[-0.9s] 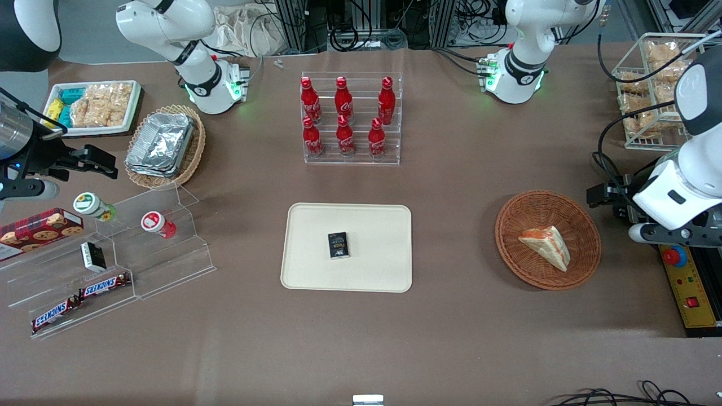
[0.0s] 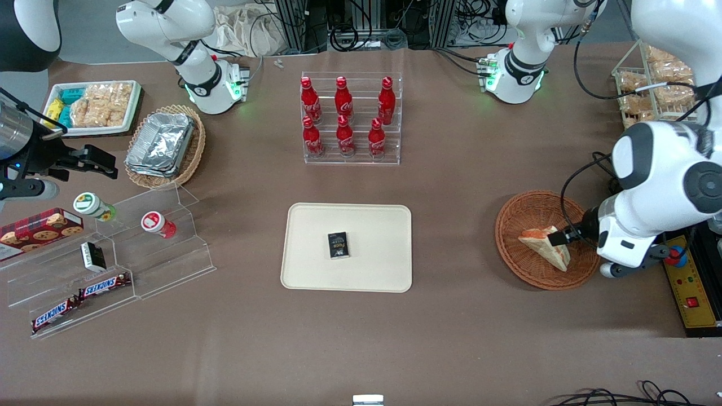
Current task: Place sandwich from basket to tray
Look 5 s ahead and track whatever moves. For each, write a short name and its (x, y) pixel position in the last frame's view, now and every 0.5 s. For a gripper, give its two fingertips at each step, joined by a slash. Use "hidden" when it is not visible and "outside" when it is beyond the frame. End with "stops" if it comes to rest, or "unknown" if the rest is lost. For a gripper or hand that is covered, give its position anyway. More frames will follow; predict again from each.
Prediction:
gripper: (554, 245)/(586, 231) (555, 255)/(576, 232) (550, 256)/(568, 231) (541, 252)/(557, 228) (546, 252)/(553, 240) (566, 252)/(570, 244) (533, 246)/(538, 240) (420, 249)/(427, 246) (396, 243)/(403, 244) (390, 247)/(401, 247) (381, 255)/(412, 255)

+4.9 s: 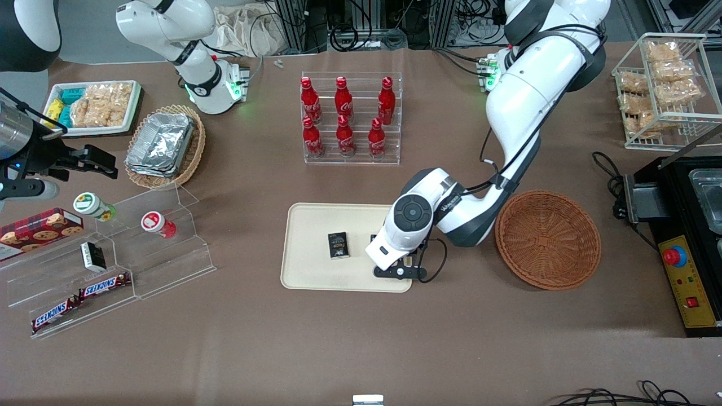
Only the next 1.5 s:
gripper: (381, 252)/(408, 252) (422, 262)/(458, 255) (504, 225)/(544, 213) (581, 197)/(623, 190)

